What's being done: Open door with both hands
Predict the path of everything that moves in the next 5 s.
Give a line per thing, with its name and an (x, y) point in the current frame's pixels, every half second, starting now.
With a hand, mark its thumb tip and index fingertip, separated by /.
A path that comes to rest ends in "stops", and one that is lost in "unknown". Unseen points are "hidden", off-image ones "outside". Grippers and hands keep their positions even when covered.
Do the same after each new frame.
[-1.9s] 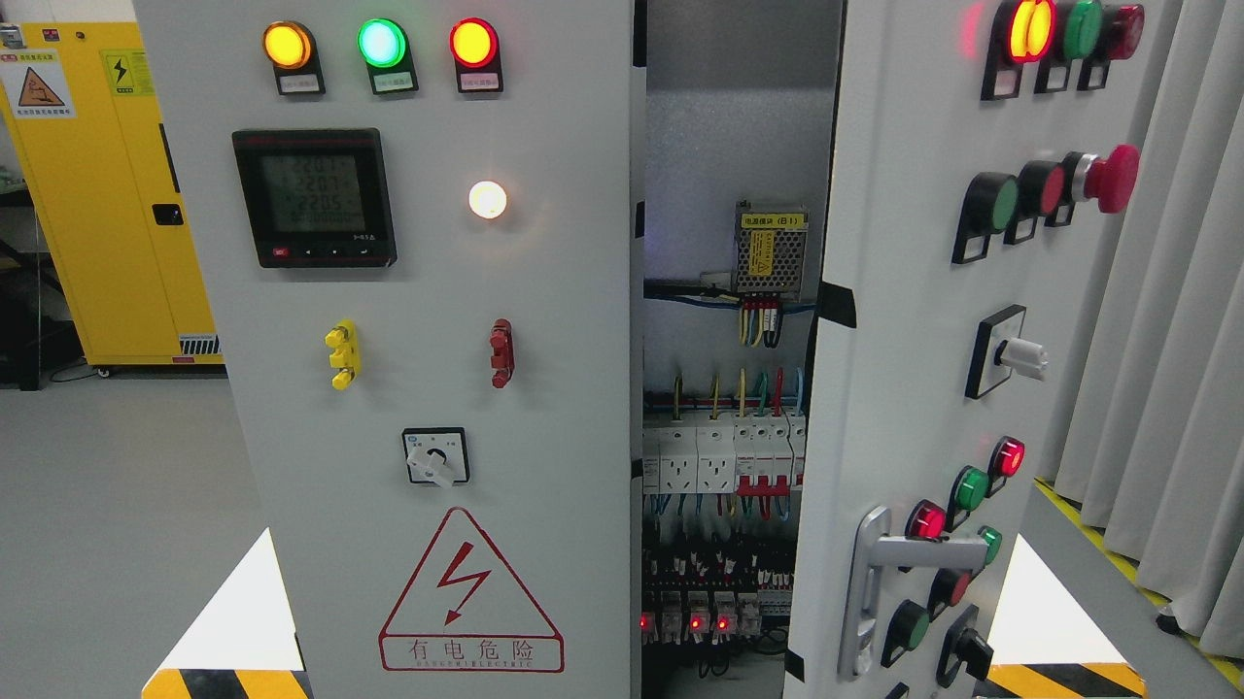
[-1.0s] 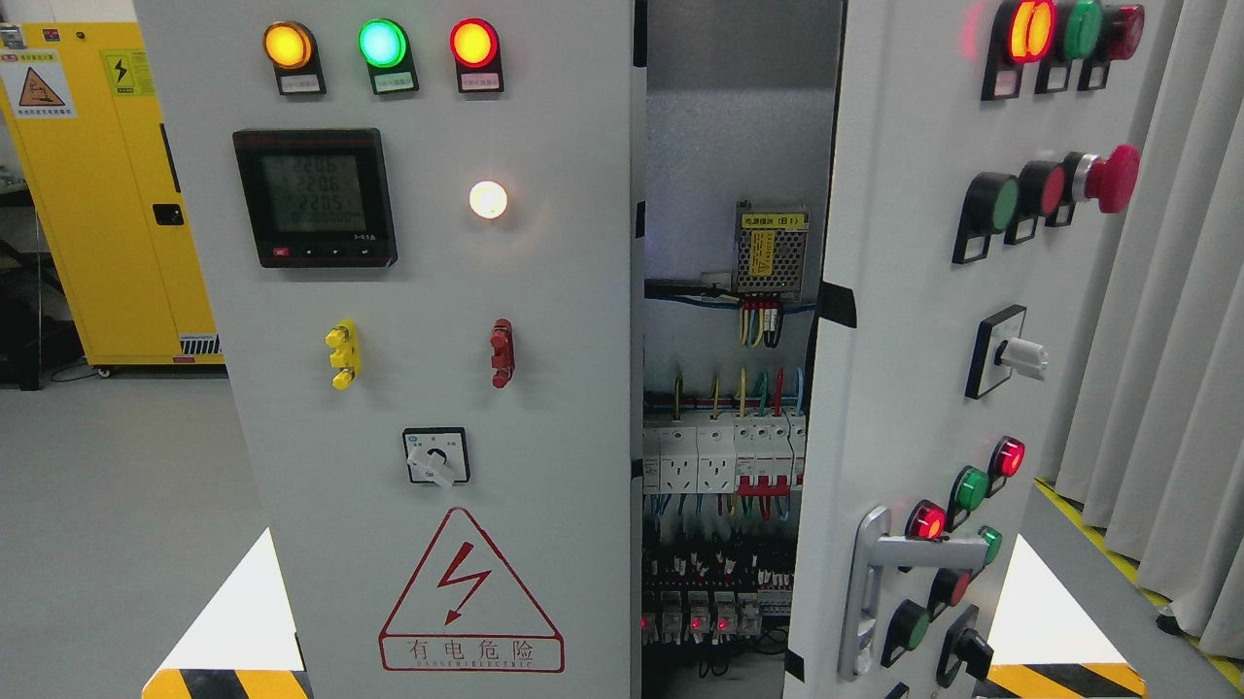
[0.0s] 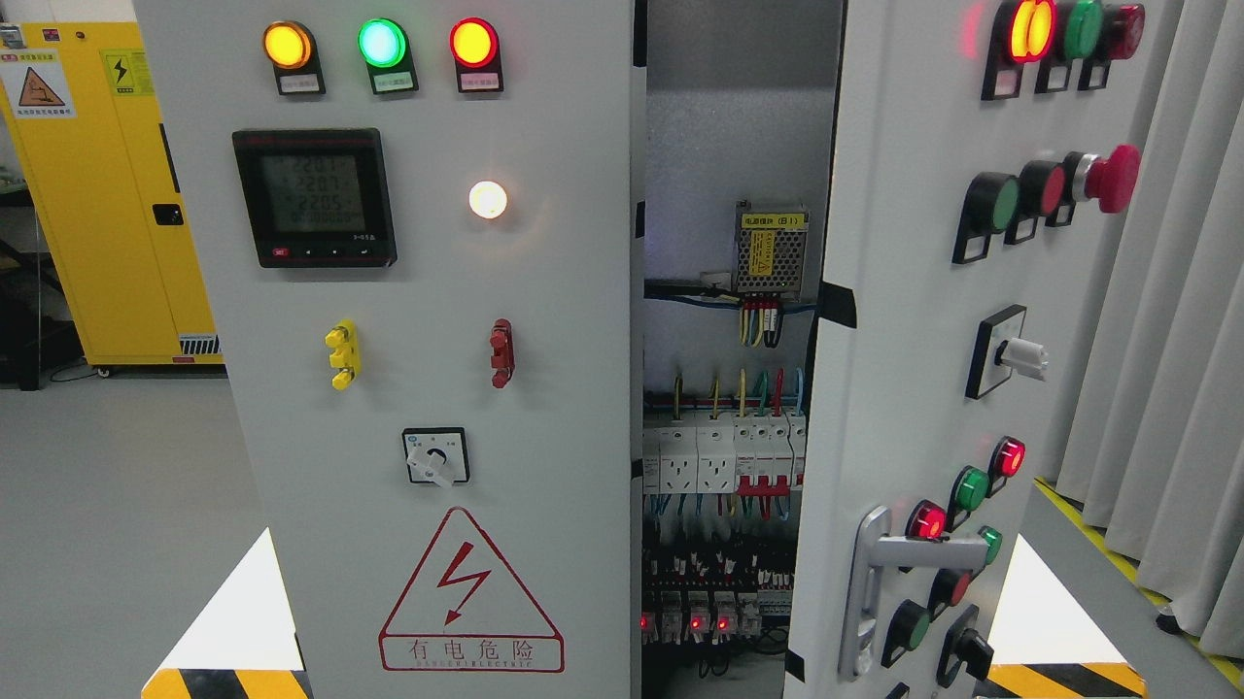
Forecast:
grey cabinet door with buttons and handle: (968, 330) (968, 330) (968, 330) (968, 330) (968, 330) (968, 330) (968, 330) (968, 330) (978, 331) (1025, 336) (1059, 342)
left robot hand: outside outside outside (443, 697)/(564, 674) (495, 634)/(625, 580) (561, 498)/(697, 467) (629, 358)/(769, 348) (719, 313)/(814, 317) (799, 300)/(865, 307) (860, 307)/(949, 316) (915, 311)/(1022, 320)

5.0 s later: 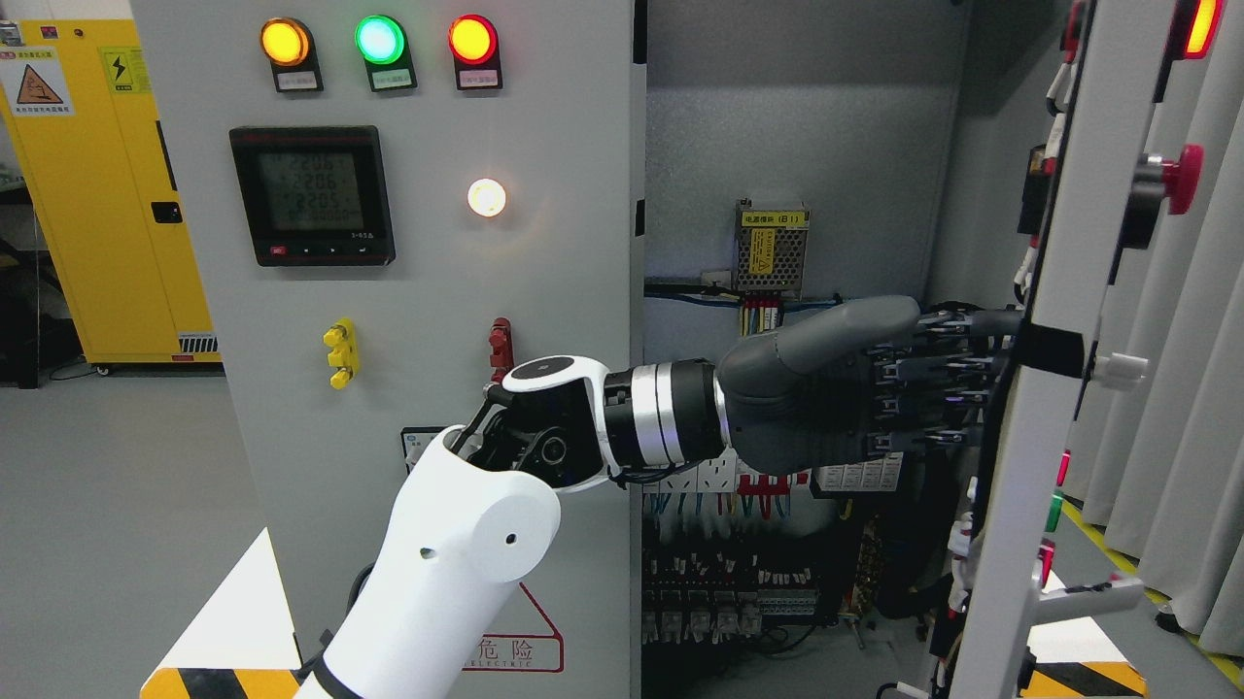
grey cabinet door with buttons and handle: (1059, 342) (1106, 355) (1130, 363) (1143, 370) (1148, 373) (1153, 376) stops
left robot hand: (915, 311)/(1022, 320) (982, 313)/(1121, 324) (1056, 337)/(1188, 345) (1132, 359)/(1231, 361) (1179, 378)/(1236, 376) (1225, 396)/(1242, 390) (1161, 462)/(1171, 447) (1020, 561)/(1049, 532) (879, 659)/(926, 617) outside outside

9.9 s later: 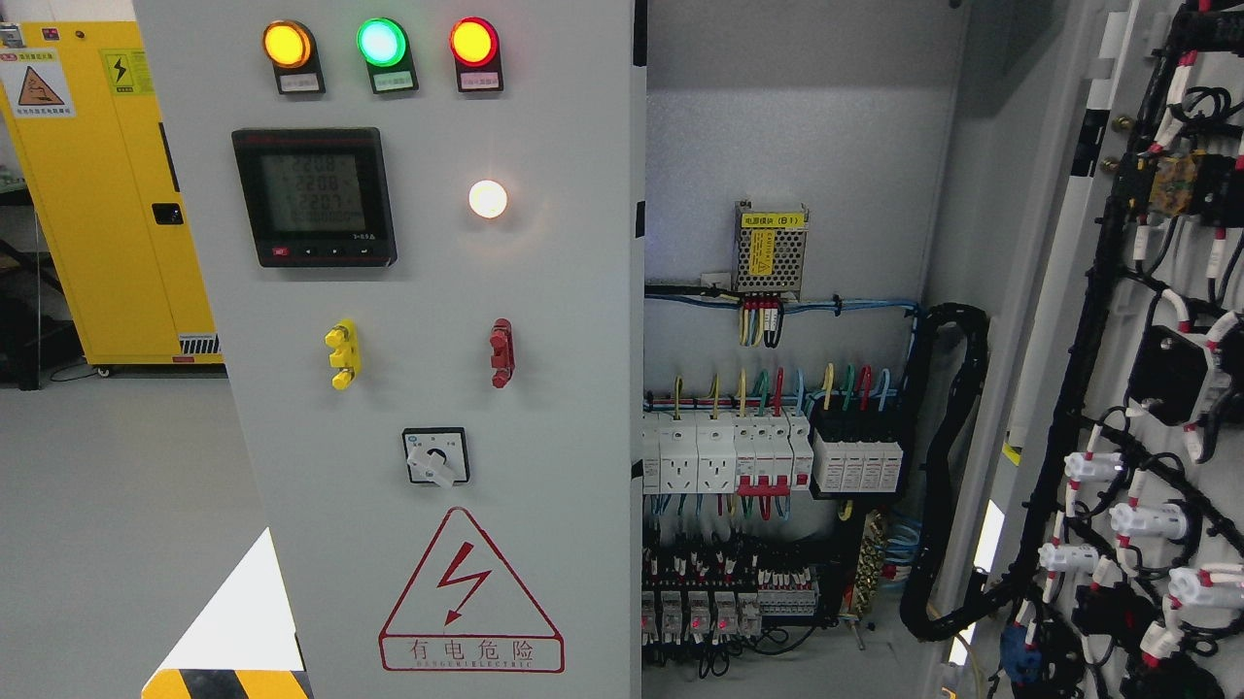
right robot hand: outside (741, 697)/(781, 619) (718, 615)/(757, 518) (692, 522)/(735, 429) (672, 466)/(715, 385) (654, 443)/(689, 369) (635, 426)/(662, 356) (620, 409)/(637, 344) (622, 398)/(626, 338) (627, 393)/(619, 335) (632, 388)/(611, 333)

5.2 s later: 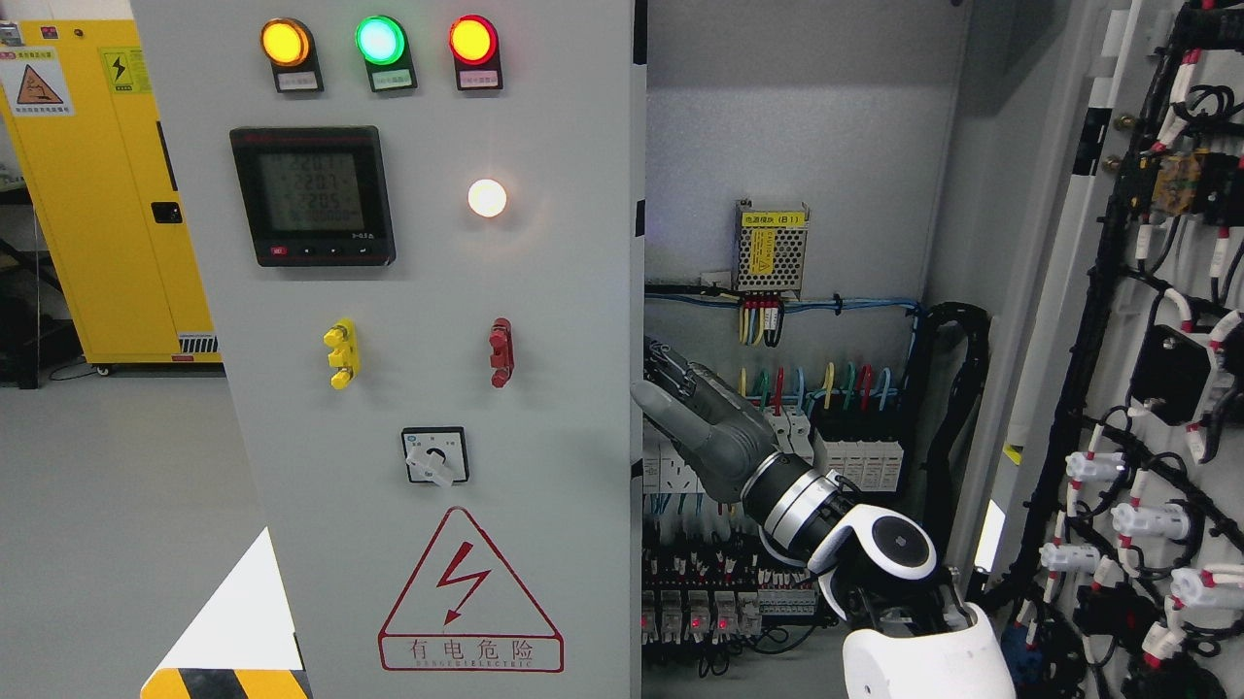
grey cabinet door with meter and warning sign: (428, 330) (428, 330) (428, 330) (426, 332) (426, 332) (426, 332) (416, 334) (339, 336) (194, 358) (110, 377) (113, 377)
right robot hand: (634, 386)/(608, 332) (634, 386)/(606, 336) (636, 384)/(604, 338) (634, 386)/(601, 341) (643, 384)/(599, 342) (651, 384)/(601, 338) (655, 383)/(601, 336) (665, 394)/(595, 342) (628, 529)/(556, 461) (577, 662)/(509, 579) outside

